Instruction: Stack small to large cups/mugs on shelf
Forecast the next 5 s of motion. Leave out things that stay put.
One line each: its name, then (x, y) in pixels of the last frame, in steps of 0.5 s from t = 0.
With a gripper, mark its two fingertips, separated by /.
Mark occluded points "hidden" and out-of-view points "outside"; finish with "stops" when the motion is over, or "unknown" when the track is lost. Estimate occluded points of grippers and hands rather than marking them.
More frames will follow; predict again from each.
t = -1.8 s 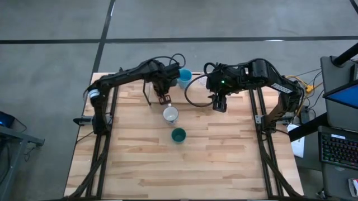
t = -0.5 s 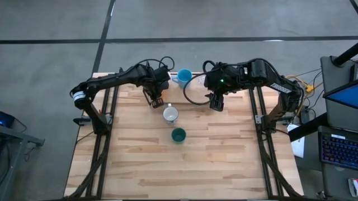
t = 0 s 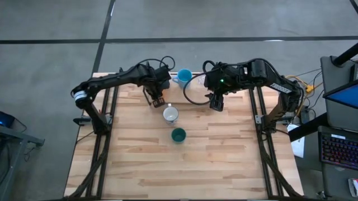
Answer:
robot's left gripper: (159, 95)/(159, 96) (159, 95)/(159, 95) (160, 94)/(160, 94) (160, 93)/(160, 94) (159, 93)/(159, 94) (161, 92)/(162, 95) (160, 84)/(162, 91) (149, 75)/(153, 82) (143, 85)/(143, 93) (134, 107)/(131, 114) (142, 111)/(140, 117)
robot's right gripper: (206, 96)/(207, 87) (206, 95)/(207, 86) (206, 95)/(207, 86) (206, 94)/(207, 86) (206, 94)/(207, 86) (206, 93)/(207, 84) (205, 90)/(208, 82) (205, 95)/(210, 91) (196, 112)/(199, 106) (197, 115)/(197, 109) (187, 112)/(186, 104)

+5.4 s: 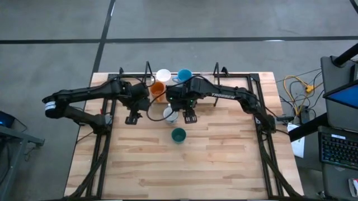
robot's left gripper: (144, 110)/(142, 116) (135, 103)/(134, 109) (127, 102)/(128, 108) (128, 104)/(129, 110) stops
robot's right gripper: (186, 114)/(185, 107) (183, 118)/(181, 110) (179, 124)/(176, 117) (177, 124)/(175, 117) (177, 127)/(174, 120) (177, 126)/(175, 120) (177, 122)/(175, 115) (179, 122)/(176, 116) (183, 124)/(181, 118) (183, 116)/(183, 116) (184, 117)/(184, 116)

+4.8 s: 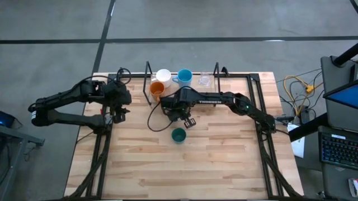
robot's left gripper: (129, 104)/(130, 111) (129, 104)/(130, 111) (129, 104)/(130, 111) (129, 104)/(130, 111) (129, 104)/(130, 111) (129, 104)/(130, 111) (129, 104)/(130, 111) (136, 106)/(136, 112) stops
robot's right gripper: (183, 115)/(183, 115) (186, 118)/(186, 118) (186, 124)/(186, 123) (190, 126)/(190, 126) (182, 124)/(182, 124) (188, 123)/(188, 123) (189, 122)/(189, 122) (189, 121)/(189, 121) (187, 122)/(187, 120) (185, 123)/(185, 119) (177, 122)/(177, 122)

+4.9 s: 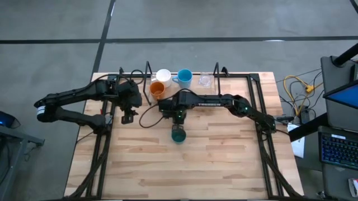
robot's right gripper: (178, 123)/(179, 122) (179, 122)/(179, 122) (181, 120)/(181, 119) (182, 117)/(182, 117) (181, 107)/(181, 107) (179, 101)/(179, 101) (180, 97)/(180, 97) (178, 96)/(178, 96) (177, 97)/(177, 95) stops

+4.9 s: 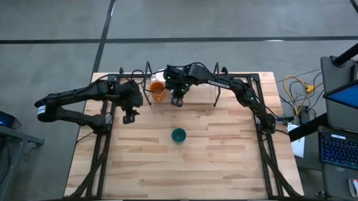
robot's left gripper: (139, 107)/(139, 113) (139, 107)/(139, 113) (139, 107)/(139, 113) (139, 107)/(139, 113) (150, 116)/(147, 122) (163, 115)/(158, 120) (175, 122)/(169, 125) (170, 128)/(165, 132) (165, 129)/(165, 130) (168, 135)/(168, 135) (175, 137)/(175, 137)
robot's right gripper: (175, 97)/(175, 95) (174, 99)/(175, 97) (173, 96)/(173, 94) (172, 92)/(173, 88) (180, 86)/(182, 83) (195, 93)/(198, 88) (206, 85)/(211, 80) (217, 81)/(221, 75) (216, 83)/(220, 77) (216, 88)/(220, 81) (218, 88)/(221, 81)

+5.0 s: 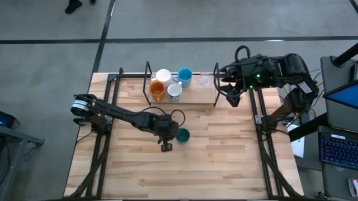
dark green cup: (182, 136) (188, 136) (194, 136) (199, 136) stops
robot's left gripper: (175, 137)/(175, 137) (185, 141)/(185, 141) (191, 140)/(191, 140) (189, 136)/(189, 136) (178, 105)/(178, 105) (149, 99)/(149, 99) (141, 103)/(141, 103) (141, 103)/(141, 103) (139, 106)/(139, 106) stops
robot's right gripper: (218, 88)/(221, 81) (222, 86)/(225, 80) (222, 88)/(226, 81) (221, 89)/(224, 84) (219, 116)/(222, 110) (205, 135)/(208, 131) (202, 135)/(207, 131) (195, 133)/(200, 128) (194, 142)/(199, 137) (191, 145)/(195, 141) (193, 145)/(196, 141)

